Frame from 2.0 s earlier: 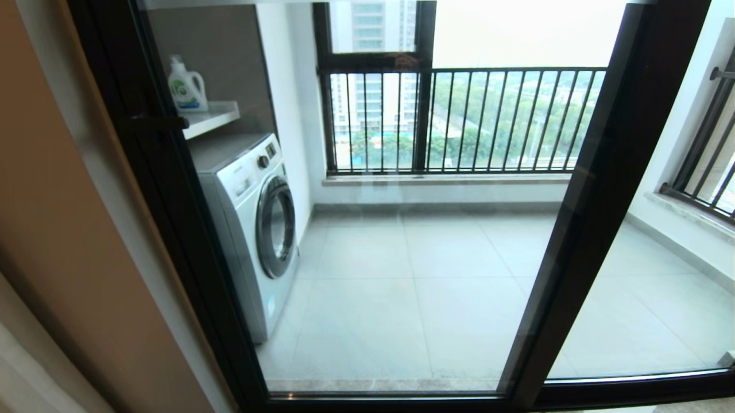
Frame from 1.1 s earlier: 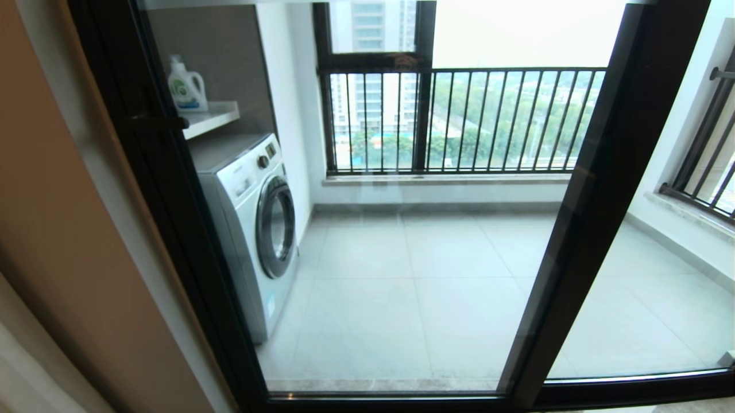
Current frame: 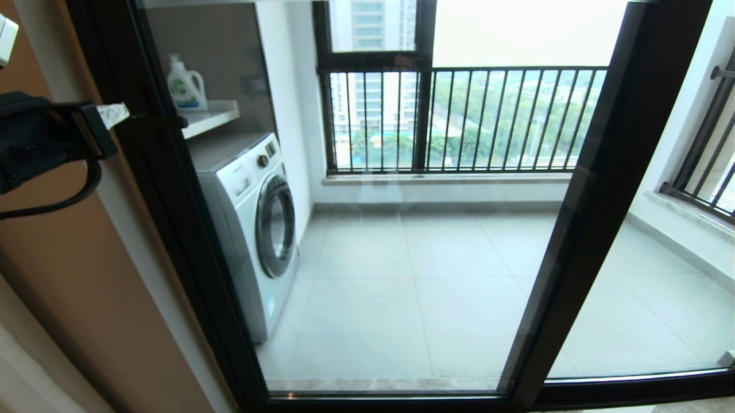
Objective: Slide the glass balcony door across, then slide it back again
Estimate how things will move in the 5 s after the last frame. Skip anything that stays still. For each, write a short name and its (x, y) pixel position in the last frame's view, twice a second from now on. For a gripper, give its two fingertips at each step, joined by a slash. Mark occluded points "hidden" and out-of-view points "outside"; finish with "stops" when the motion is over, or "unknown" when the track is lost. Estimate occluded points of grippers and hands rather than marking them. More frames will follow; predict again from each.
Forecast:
left gripper: (125, 108)/(127, 115) (170, 98)/(173, 104) (173, 106)/(175, 112) (176, 134)/(178, 140) (178, 152)/(180, 159) (177, 160)/(179, 166) (164, 164)/(167, 171) (157, 152)/(159, 159) (150, 140)/(152, 147) (138, 135)/(140, 142) (121, 137)/(124, 144)

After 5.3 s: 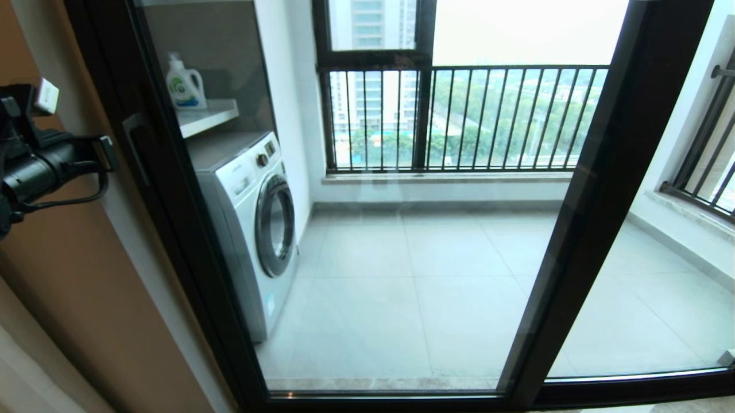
black-framed sliding glass door: (400, 195) (400, 195) (400, 195) (402, 195) (405, 195) (424, 195) (450, 195) (477, 196) (502, 197) (522, 198) (541, 199)
left gripper: (110, 139)/(113, 146) (123, 138)/(125, 145) (132, 138)/(134, 145) (136, 136)/(138, 143) (138, 135)/(140, 142) (161, 133)/(163, 140) (194, 133)/(196, 140) (230, 133)/(231, 140) (266, 130)/(268, 137) (304, 130)/(305, 137) (334, 132)/(335, 139)

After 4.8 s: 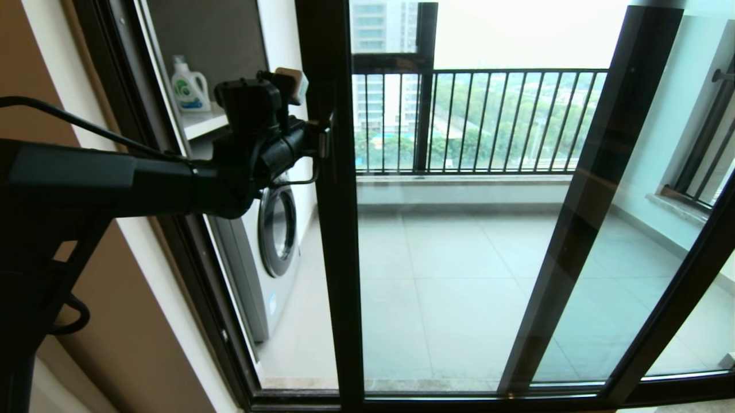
black-framed sliding glass door: (534, 198) (552, 199) (569, 199) (579, 200) stops
left gripper: (326, 130)/(327, 137) (345, 136)/(346, 143) (364, 143)/(364, 150) (300, 126)/(301, 135) (143, 147)/(145, 156) outside outside outside outside outside outside

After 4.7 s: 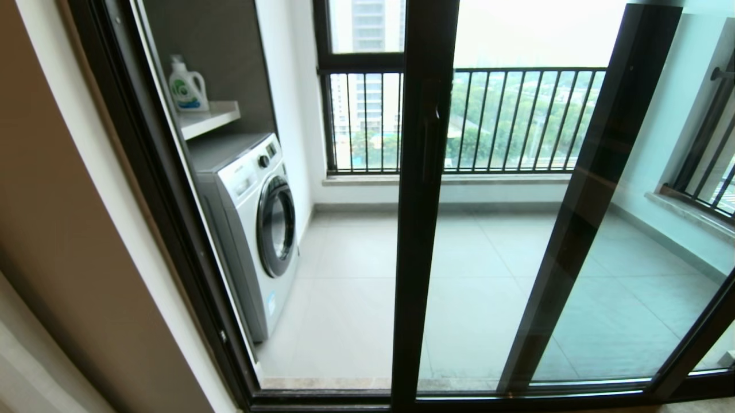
black-framed sliding glass door: (581, 201) (581, 201) (581, 201) (581, 201) (583, 201) (591, 202) (604, 203) (616, 205) (625, 206) (633, 208) (644, 209)
right gripper: outside (501, 134)/(501, 141) (447, 128)/(447, 135) (410, 131)/(410, 137) (404, 135)/(404, 142) (419, 134)/(419, 140) (450, 127)/(449, 134) (478, 123)/(477, 130) (501, 120)/(500, 127) (524, 119)/(523, 126) (553, 118)/(552, 125)

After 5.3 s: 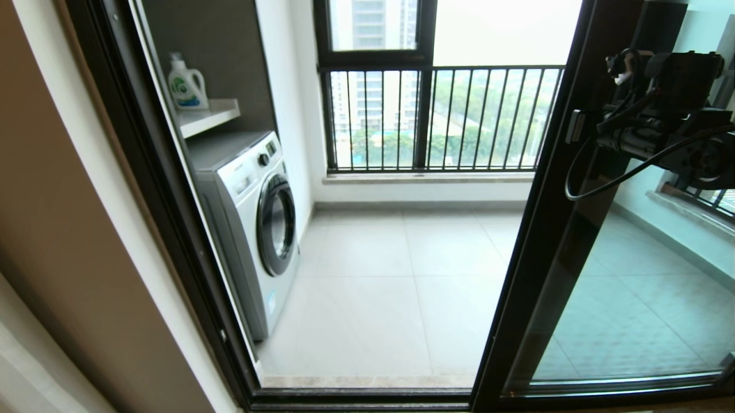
black-framed sliding glass door: (651, 210) (657, 211) (662, 213) (667, 214) (674, 215) stops
right gripper: (573, 117)/(572, 124) (589, 119)/(588, 125) (602, 120)/(601, 127) (618, 121)/(617, 128) (637, 122)/(636, 128) (645, 118)/(644, 124) (649, 98)/(647, 104) (688, 89)/(686, 96) (708, 113)/(706, 120) (689, 125)/(687, 131) (667, 128)/(664, 135)

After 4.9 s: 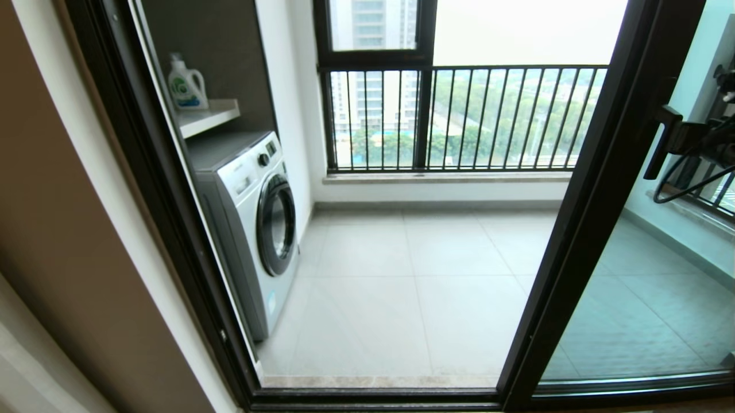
black-framed sliding glass door: (678, 216) (677, 216) (675, 216) (669, 214) (657, 211) (643, 209) (631, 207) (614, 205) (596, 202) (577, 200) (556, 199)
right gripper: (668, 128)/(666, 135) (662, 127)/(660, 134) (657, 126)/(655, 133) (642, 124)/(639, 131) (614, 124)/(612, 131) (582, 125)/(580, 132) (549, 126)/(548, 133) (509, 125)/(508, 132) (462, 129)/(462, 136) (418, 136)/(418, 143) (376, 144)/(376, 151)

